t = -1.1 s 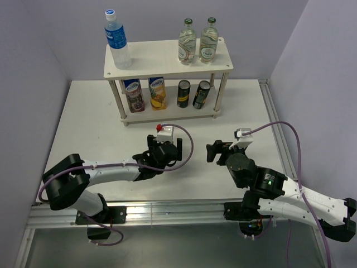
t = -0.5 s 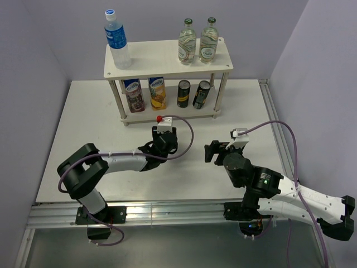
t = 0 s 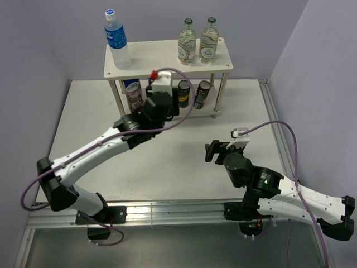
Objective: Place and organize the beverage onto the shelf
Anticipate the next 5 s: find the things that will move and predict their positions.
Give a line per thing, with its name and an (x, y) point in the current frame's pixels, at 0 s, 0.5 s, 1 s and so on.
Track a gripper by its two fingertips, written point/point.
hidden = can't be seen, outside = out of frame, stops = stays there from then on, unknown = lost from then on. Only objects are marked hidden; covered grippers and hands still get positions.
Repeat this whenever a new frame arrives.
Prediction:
robot's left gripper: (161, 98)/(176, 99) (136, 63)/(153, 63) (135, 51)/(150, 51) (131, 43)/(147, 43) (129, 43)/(145, 42) (126, 38)/(148, 35) (127, 41)/(149, 38) (125, 63)/(149, 61) (115, 108)/(139, 110) (94, 107)/(117, 110) (99, 109)/(123, 111)
robot's right gripper: (206, 145)/(224, 144) (206, 144)/(224, 143) (208, 144)/(226, 144) (209, 143)/(227, 144) (208, 144)/(226, 144) (208, 144)/(226, 144) (208, 144)/(226, 144) (208, 143)/(226, 143) (207, 130)/(226, 128) (250, 108)/(266, 104) (242, 113)/(261, 109)

